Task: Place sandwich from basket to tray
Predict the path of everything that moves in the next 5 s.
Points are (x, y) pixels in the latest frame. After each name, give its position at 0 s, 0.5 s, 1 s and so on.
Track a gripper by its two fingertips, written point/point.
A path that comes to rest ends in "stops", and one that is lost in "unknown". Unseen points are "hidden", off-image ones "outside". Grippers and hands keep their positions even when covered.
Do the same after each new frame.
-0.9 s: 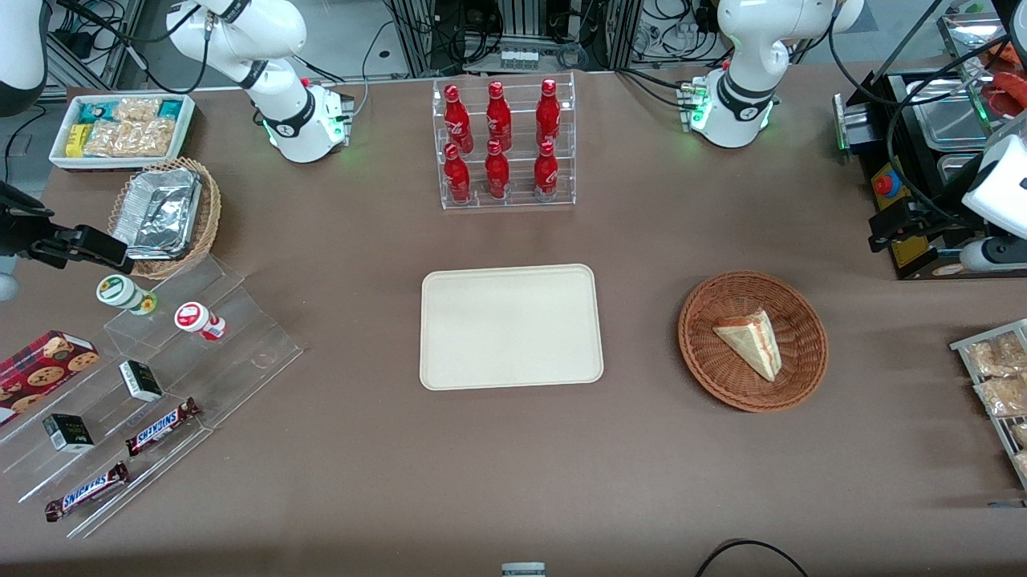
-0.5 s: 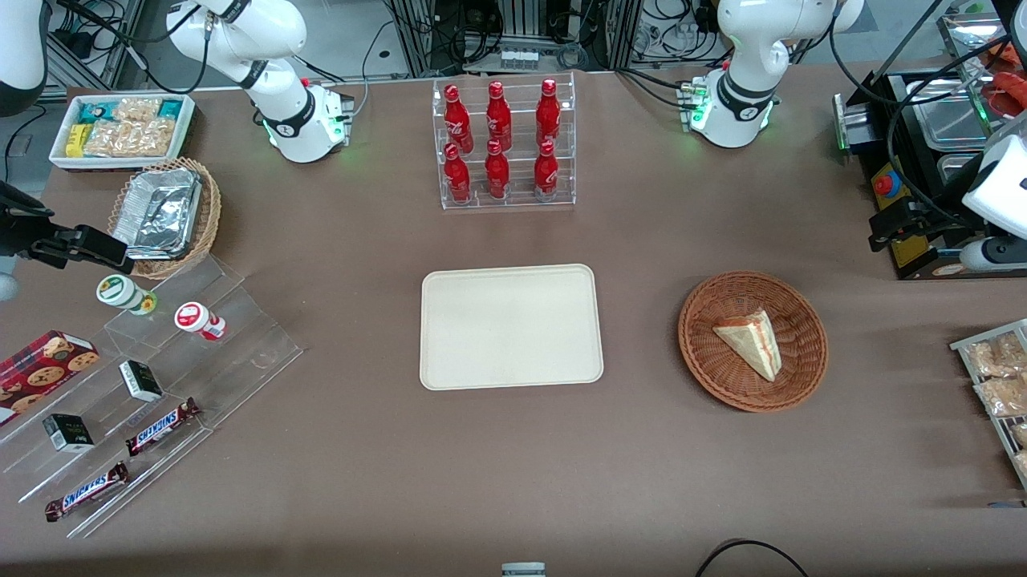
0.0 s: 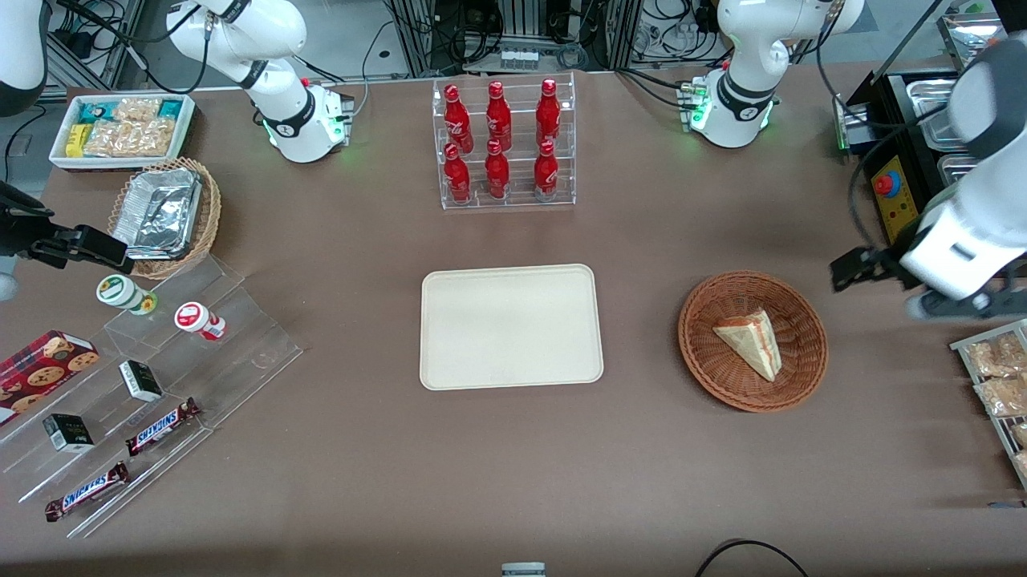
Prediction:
triangular sandwich: (751, 343) (751, 343) (751, 343) (751, 343) (751, 343) (751, 343) (761, 331) (704, 329) (629, 331) (554, 333) (521, 335)
gripper: (837, 286)/(900, 283) (779, 326)/(832, 318) (754, 332)/(797, 316) (748, 335)/(784, 314) (737, 341)/(770, 320) (740, 341)/(763, 327) (756, 322)/(764, 318) (729, 308)/(736, 305) (620, 302)/(628, 301) (546, 304)/(554, 304) (507, 313)/(514, 313)

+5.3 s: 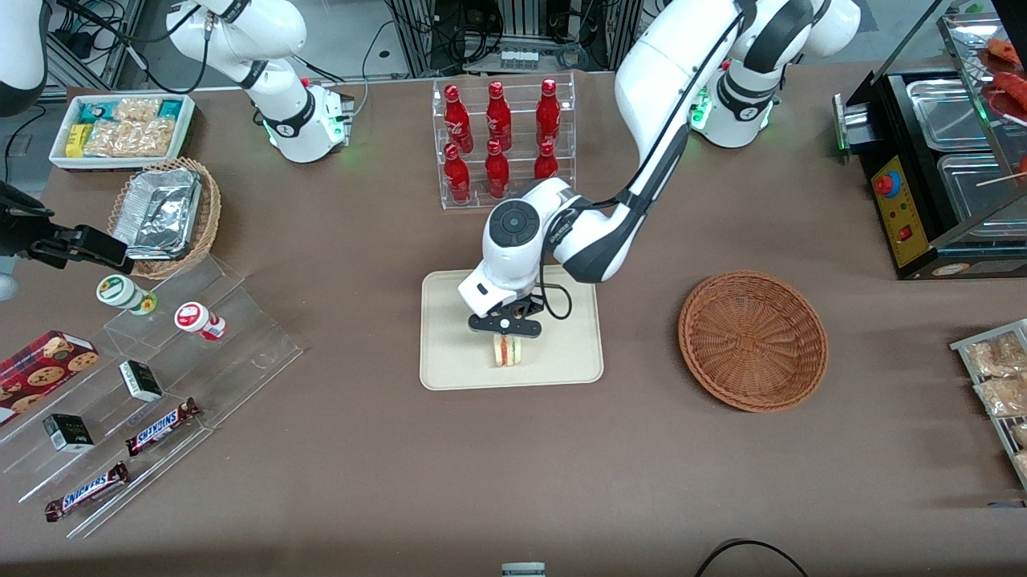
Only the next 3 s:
gripper: (504, 317)/(511, 317) (498, 315)/(511, 316) (480, 313)/(517, 318) (515, 316)/(566, 314) (650, 331)/(707, 319) (771, 297)/(833, 291) (846, 245)/(913, 244)

